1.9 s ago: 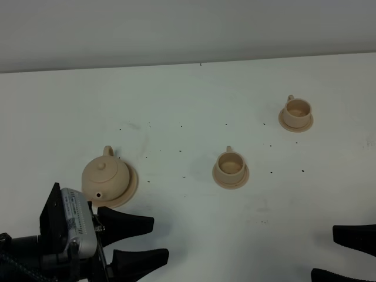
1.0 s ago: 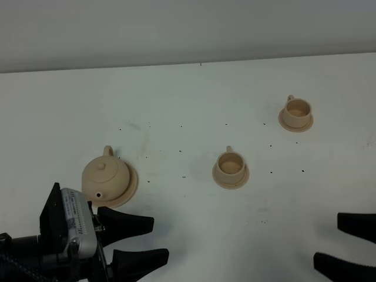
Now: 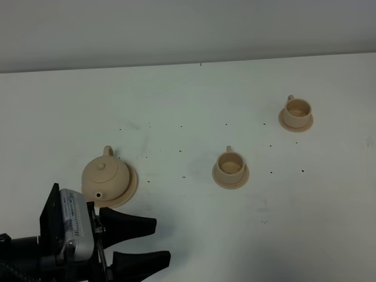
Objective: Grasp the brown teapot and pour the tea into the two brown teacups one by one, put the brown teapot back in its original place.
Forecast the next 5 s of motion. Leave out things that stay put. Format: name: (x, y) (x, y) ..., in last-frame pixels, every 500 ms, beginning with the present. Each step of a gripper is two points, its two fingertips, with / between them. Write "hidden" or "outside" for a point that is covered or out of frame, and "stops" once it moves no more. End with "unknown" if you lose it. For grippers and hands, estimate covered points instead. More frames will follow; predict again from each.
left gripper: (156, 226)/(170, 258) (160, 230)/(170, 258) (162, 235)/(169, 252) (159, 180)/(165, 196) (125, 135)/(128, 154) (112, 135)/(113, 153) (139, 138)/(140, 155) (115, 120)/(107, 134) (119, 104)/(109, 115) (114, 106)/(103, 116) (116, 112)/(106, 123)

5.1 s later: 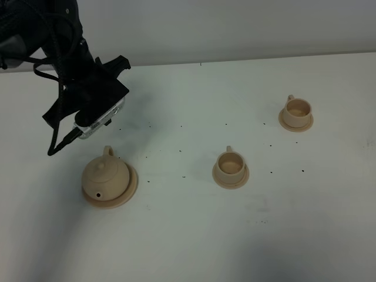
left gripper: (116, 113)/(107, 124) (121, 124)/(112, 135) (119, 128)/(111, 138) (118, 134)/(110, 143) (119, 137)/(111, 147) (117, 139)/(110, 149) (114, 143)/(107, 152) (113, 144)/(106, 153) (113, 144)/(106, 153) (111, 142)/(104, 150) (111, 127)/(103, 136)

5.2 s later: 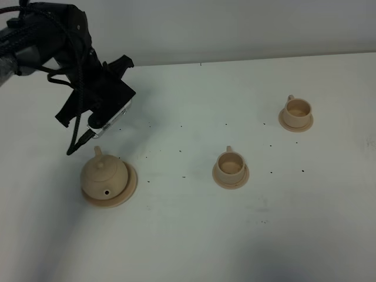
left gripper: (111, 121)/(103, 130) (98, 115)/(91, 122) (106, 120)/(99, 127) (110, 132)/(104, 139) (108, 143)/(103, 150) (106, 148)/(101, 154) (105, 148)/(100, 155) (103, 145)/(98, 152) (98, 146)/(93, 152) (95, 145)/(90, 152) (92, 133)/(85, 140)

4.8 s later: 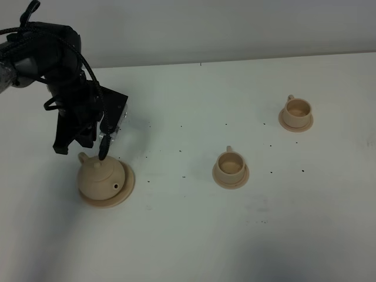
left gripper: (94, 141)/(89, 147) (88, 123)/(80, 131) (83, 134)/(71, 144) (83, 140)/(69, 152) (86, 144)/(71, 156) (89, 147)/(72, 160) (89, 147)/(73, 161) (90, 148)/(73, 161) (90, 149)/(74, 162) (91, 150)/(75, 163) (92, 150)/(77, 163)

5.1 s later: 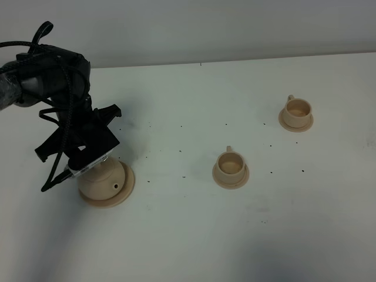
brown teapot: (101, 176) (101, 176) (102, 176) (103, 176) (105, 177) (108, 177) (111, 179) stops
left gripper: (92, 150)/(78, 163) (94, 149)/(81, 161) (95, 149)/(84, 159) (96, 149)/(86, 158) (96, 150)/(88, 158) (96, 152)/(89, 159) (99, 153)/(91, 160) (99, 152)/(92, 159) (97, 152)/(90, 159) stops

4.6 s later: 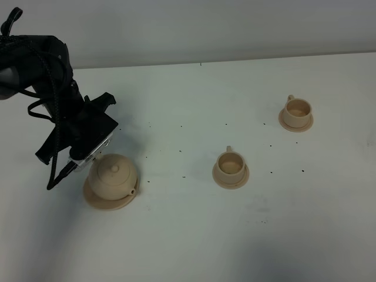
left gripper: (96, 151)/(89, 158) (94, 153)/(87, 160) (93, 153)/(86, 161) (95, 152)/(84, 162) (96, 151)/(83, 163) (97, 151)/(83, 163) (98, 151)/(84, 163) (98, 152)/(85, 164) (98, 152)/(87, 164) (98, 153)/(88, 163) (98, 155)/(90, 162)

